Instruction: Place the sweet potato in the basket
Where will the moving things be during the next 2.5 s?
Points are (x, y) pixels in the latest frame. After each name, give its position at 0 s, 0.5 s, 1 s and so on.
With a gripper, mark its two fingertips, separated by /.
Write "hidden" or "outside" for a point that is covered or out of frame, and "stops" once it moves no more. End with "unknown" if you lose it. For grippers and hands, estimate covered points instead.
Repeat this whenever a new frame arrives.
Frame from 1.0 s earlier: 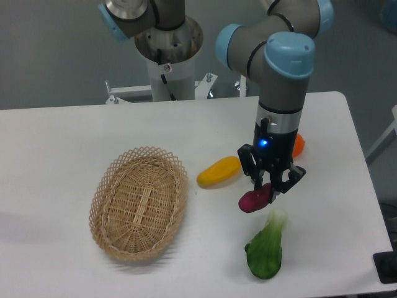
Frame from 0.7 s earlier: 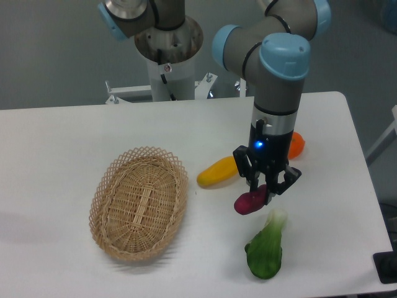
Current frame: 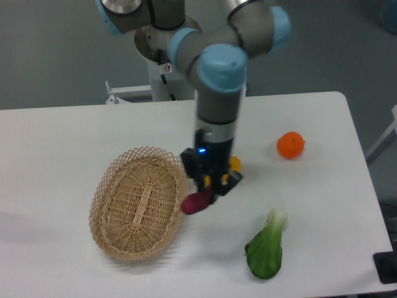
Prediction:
purple sweet potato: (197, 201) (141, 208) (137, 201) (144, 213) stops
gripper: (210, 198)/(206, 196) (153, 204)/(150, 202) (146, 202)/(143, 200) (154, 209)/(135, 190) (173, 220)/(147, 204) (246, 207)/(213, 193)

